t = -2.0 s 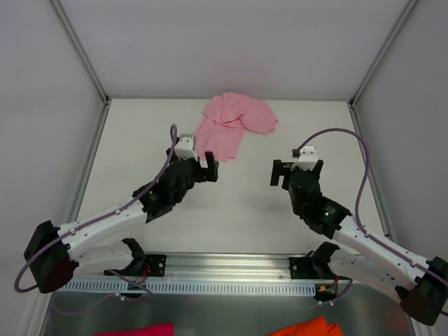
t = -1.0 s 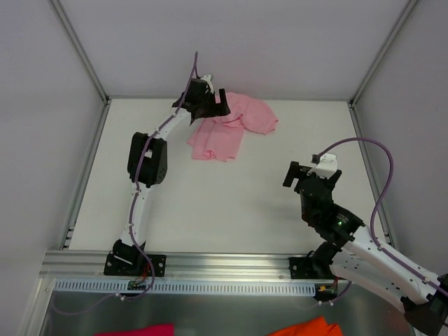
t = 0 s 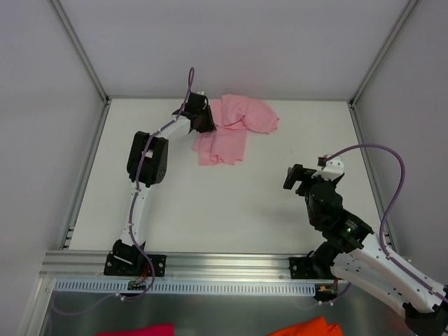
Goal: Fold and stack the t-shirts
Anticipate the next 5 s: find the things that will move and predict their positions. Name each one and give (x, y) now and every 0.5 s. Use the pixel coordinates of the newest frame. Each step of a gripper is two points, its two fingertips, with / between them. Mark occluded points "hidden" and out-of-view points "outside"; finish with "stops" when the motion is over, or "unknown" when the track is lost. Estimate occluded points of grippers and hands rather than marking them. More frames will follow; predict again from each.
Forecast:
pink t-shirt: (233, 128) (245, 161) (242, 178) (241, 178) (241, 178) (241, 178) (240, 178) (239, 178) (237, 178) (243, 171) (262, 143)
robot's left gripper: (213, 130)/(216, 129) (231, 174)/(231, 174) (223, 166)/(243, 169) (205, 153)/(225, 153) (201, 161)/(220, 161) (197, 161)/(216, 160) (196, 161)/(215, 161) (191, 164)/(210, 161) (199, 161)/(212, 159) (216, 153)/(217, 153) (278, 77)/(279, 78)
robot's right gripper: (290, 168)/(316, 172) (286, 170)/(312, 172) (278, 172)/(304, 173) (276, 173)/(302, 173) (275, 173)/(301, 174) (273, 176)/(298, 175) (272, 176)/(298, 175) (271, 175)/(296, 174) (269, 175)/(294, 173) (274, 174)/(299, 173) (316, 166)/(343, 176)

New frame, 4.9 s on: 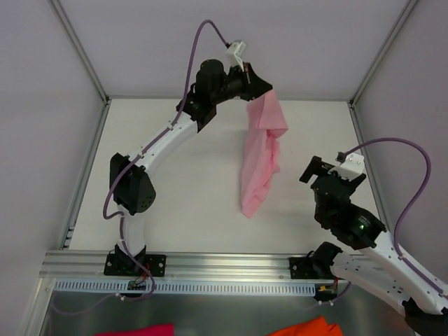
pink t-shirt: (262, 148) (262, 125) (199, 135) (224, 129) (249, 132) (204, 161) (202, 171) (199, 175) stops
robot's left gripper: (272, 86)/(272, 86) (235, 62)/(236, 62) (209, 48)/(210, 48) (263, 59)/(264, 60) (224, 59)/(225, 59) (172, 90)/(201, 88) (170, 115)/(198, 111) (172, 163)/(197, 160) (179, 177)/(204, 175) (176, 176)/(201, 173) (175, 177)/(200, 174)
robot's right gripper: (312, 163)/(340, 173) (319, 169)/(347, 180) (315, 169)/(343, 179) (323, 173)/(351, 185) (321, 173)/(349, 184) (312, 171)/(340, 180) (298, 169)/(325, 174) (279, 172)/(304, 174) (263, 172)/(286, 172) (250, 171)/(271, 172) (253, 167)/(254, 167)

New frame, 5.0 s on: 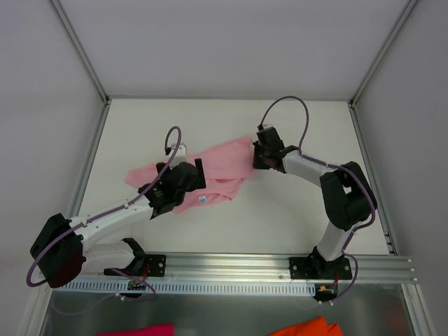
pink t-shirt: (199, 174) (224, 172) (248, 175) (247, 175) (245, 176) (242, 176) (234, 173) (218, 174) stops
robot's left gripper: (175, 177)/(200, 174) (181, 178)/(206, 177) (186, 180)/(211, 180) (200, 193)/(224, 197) (202, 200)/(225, 205) (206, 199)/(222, 202) (186, 182)/(187, 182) (154, 165)/(178, 158) (194, 177)/(219, 179) (180, 140)/(203, 134) (159, 129)/(180, 121)
robot's right gripper: (254, 165)/(254, 165) (268, 134)/(268, 134) (287, 122)/(288, 122) (280, 124)/(280, 124) (276, 117)/(293, 115) (288, 119)/(310, 119) (293, 119)/(316, 120) (290, 123)/(313, 124) (286, 126)/(308, 126) (281, 137)/(303, 136) (281, 143)/(303, 142)

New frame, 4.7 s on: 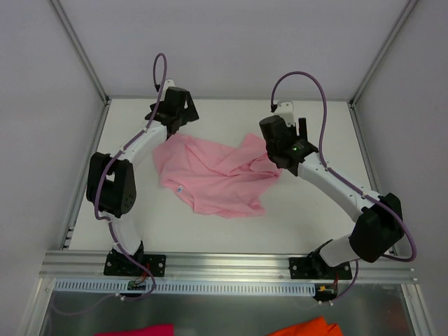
robot's left gripper: (169, 123)/(192, 115) (160, 135)/(180, 126) (157, 139)/(176, 130) (145, 142)/(162, 129) (149, 144)/(166, 132) (158, 140)/(162, 137) (162, 139)/(163, 139) (168, 113)/(168, 113) (177, 123)/(178, 123) (177, 126)/(177, 125) (179, 127)/(180, 126)
robot's right gripper: (280, 139)/(302, 137) (279, 144)/(302, 143) (277, 146)/(300, 145) (276, 149)/(299, 147) (276, 149)/(299, 148) (276, 149)/(299, 148) (266, 154)/(288, 151) (260, 159)/(281, 155) (259, 150)/(278, 150) (254, 150)/(271, 151) (250, 157)/(265, 158)

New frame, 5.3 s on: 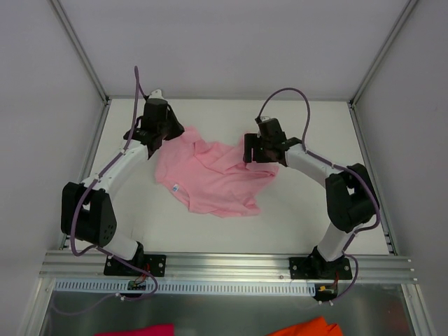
pink t-shirt: (214, 173) (214, 173) (214, 173) (215, 173) (216, 173) (217, 174) (220, 177) (224, 179) stops
robot's right gripper: (245, 159)/(260, 158) (246, 161)/(261, 161) (245, 165)/(258, 164) (250, 155)/(250, 155) (279, 132)/(279, 132) (294, 140)/(294, 140) (268, 178)/(292, 175) (261, 148)/(282, 146) (262, 139)/(278, 140) (261, 151)/(276, 152) (265, 157)/(266, 157)

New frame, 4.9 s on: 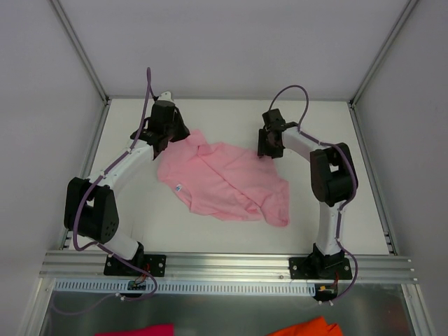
robot's left gripper: (188, 131)/(188, 130) (192, 134)/(193, 134) (195, 135)/(196, 134) (197, 135)/(197, 135) (200, 137)/(201, 137) stops
robot's right gripper: (261, 156)/(271, 157) (262, 159)/(262, 159) (241, 200)/(257, 193) (248, 190)/(266, 185) (251, 178)/(269, 177) (266, 186)/(284, 187) (266, 191)/(283, 191) (264, 190)/(281, 189) (261, 187)/(277, 185) (258, 184)/(273, 182) (254, 183)/(267, 180)

